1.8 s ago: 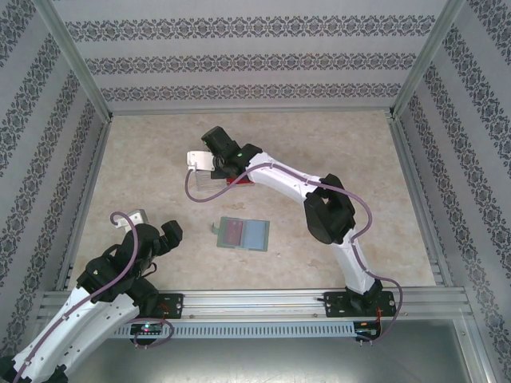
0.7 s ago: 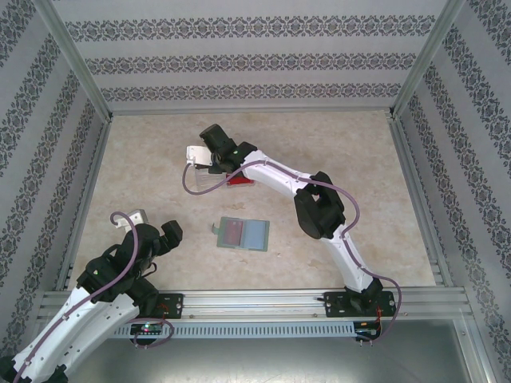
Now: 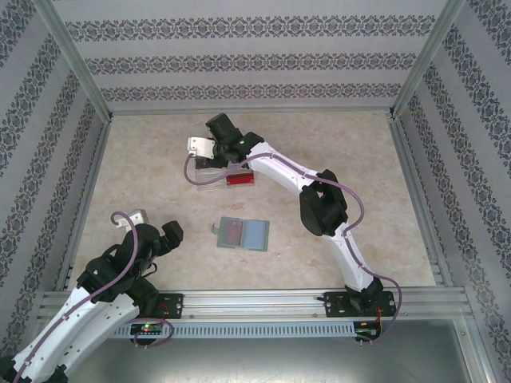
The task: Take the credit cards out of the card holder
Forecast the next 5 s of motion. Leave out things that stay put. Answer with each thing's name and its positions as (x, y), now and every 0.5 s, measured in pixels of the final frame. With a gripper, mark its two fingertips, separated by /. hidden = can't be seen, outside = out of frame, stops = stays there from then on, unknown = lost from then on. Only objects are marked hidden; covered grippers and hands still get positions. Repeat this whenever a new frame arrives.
robot's left gripper: (152, 239)/(178, 227) (158, 237)/(184, 227) (178, 212)/(204, 209) (199, 163)/(216, 168) (208, 161)/(220, 170) (198, 152)/(212, 161) (203, 155)/(214, 162) (204, 157)/(214, 163) (203, 159)/(211, 164) stops
robot's right gripper: (208, 155)/(209, 146) (211, 163)/(213, 152) (219, 157)/(224, 146) (256, 176)/(270, 165) (274, 202)/(299, 187) (271, 204)/(295, 190) stops

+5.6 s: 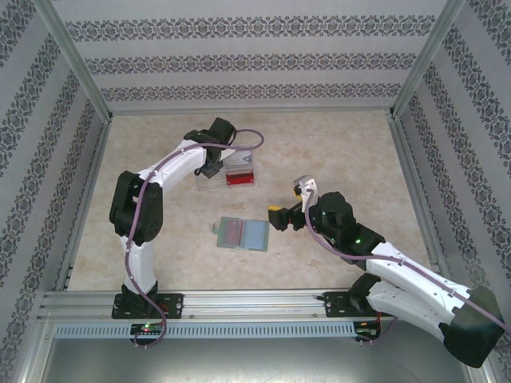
robot's left gripper: (206, 161)/(211, 167) (210, 165)/(212, 169) (213, 168)/(214, 170) (213, 168)/(214, 170) (214, 167)/(215, 168) (214, 174)/(214, 174) (216, 171)/(216, 171) (215, 164)/(215, 164) (214, 165)/(214, 165) stops

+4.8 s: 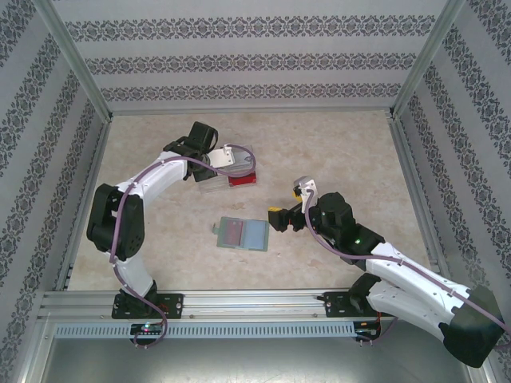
robot's left gripper: (212, 165)/(212, 165) (208, 157)/(211, 167) (199, 137)/(211, 155) (168, 142)/(200, 147) (195, 209)/(215, 206) (225, 232)/(238, 232) (227, 236)/(240, 235) (234, 236)/(248, 235) (244, 237)/(258, 236) (256, 233)/(265, 233) (230, 228)/(233, 228)
robot's right gripper: (269, 205)/(292, 192) (269, 206)/(292, 193) (269, 206)/(292, 193) (266, 205)/(289, 195) (261, 220)/(269, 216) (266, 229)/(266, 229) (266, 233)/(267, 232) (266, 233)/(266, 233) (267, 232)/(268, 231) (273, 226)/(279, 225) (256, 229)/(262, 228)

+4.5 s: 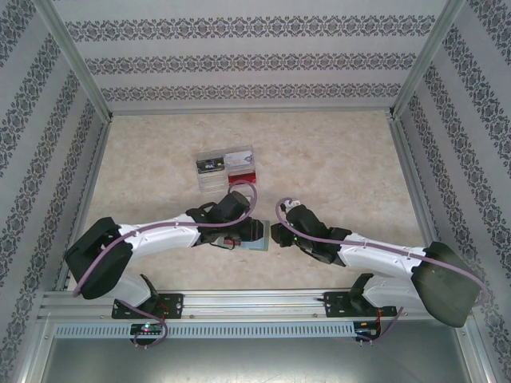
robot's left gripper: (257, 233)/(265, 233) (230, 228)/(233, 227) (231, 234)/(233, 234) stops
robot's right gripper: (273, 226)/(279, 225) (257, 229)/(263, 228) (244, 230)/(248, 230) (242, 233)/(246, 233) (241, 233)/(245, 233) (240, 231)/(245, 232) (241, 231)/(243, 232) (244, 231)/(244, 231) (248, 232)/(249, 232) stops

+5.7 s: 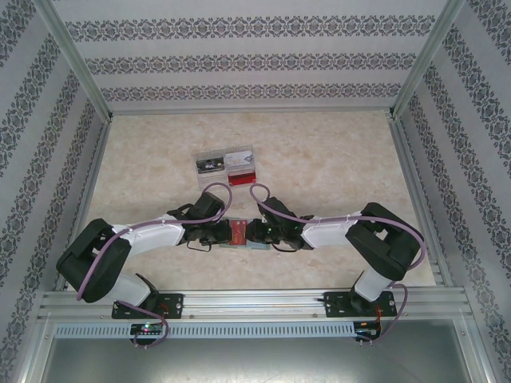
red credit card: (238, 232) (239, 232) (239, 232) (238, 232) (238, 232) (238, 232) (241, 232) (243, 232) (244, 230) (251, 220) (257, 212)
robot's left gripper: (232, 237)/(234, 237) (232, 237)/(234, 237) (232, 236)/(232, 236) (231, 236)/(233, 236) (232, 236)/(232, 236) (232, 236)/(233, 236) (232, 236)/(232, 236) (232, 236)/(232, 236) (232, 236)/(232, 236) (231, 235)/(232, 235) (220, 223)/(234, 221)
robot's right gripper: (246, 231)/(249, 232) (245, 231)/(246, 231) (249, 231)/(249, 231) (245, 231)/(249, 231) (246, 231)/(248, 231) (246, 233)/(246, 233) (251, 232)/(252, 232) (250, 231)/(253, 232) (250, 230)/(251, 230) (266, 226)/(267, 226) (260, 205)/(260, 205)

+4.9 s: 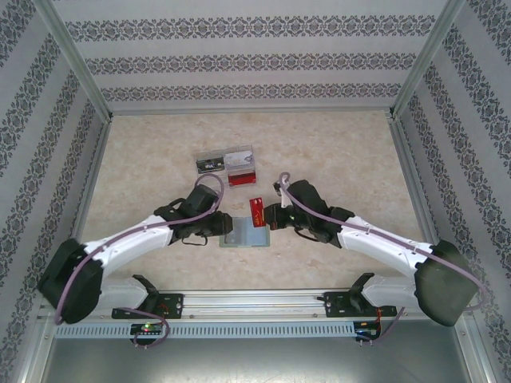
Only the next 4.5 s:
red credit card: (257, 212) hidden hidden hidden hidden hidden (241, 181) stops
robot's left gripper: (226, 227)/(233, 226) (193, 219)/(217, 216) (176, 222)/(200, 218) (174, 222)/(199, 218) (174, 222)/(198, 218) (173, 223)/(198, 218) (173, 224)/(198, 220) (189, 229)/(211, 226) (215, 231)/(229, 229) (228, 233)/(240, 231)
robot's right gripper: (263, 211)/(264, 211) (247, 190)/(247, 189) (243, 185)/(243, 185) (246, 177)/(246, 176) (242, 176)/(242, 176) (244, 177)/(245, 171) (245, 168)/(246, 163) (258, 178)/(259, 178) (270, 221)/(271, 221) (267, 227)/(268, 227)

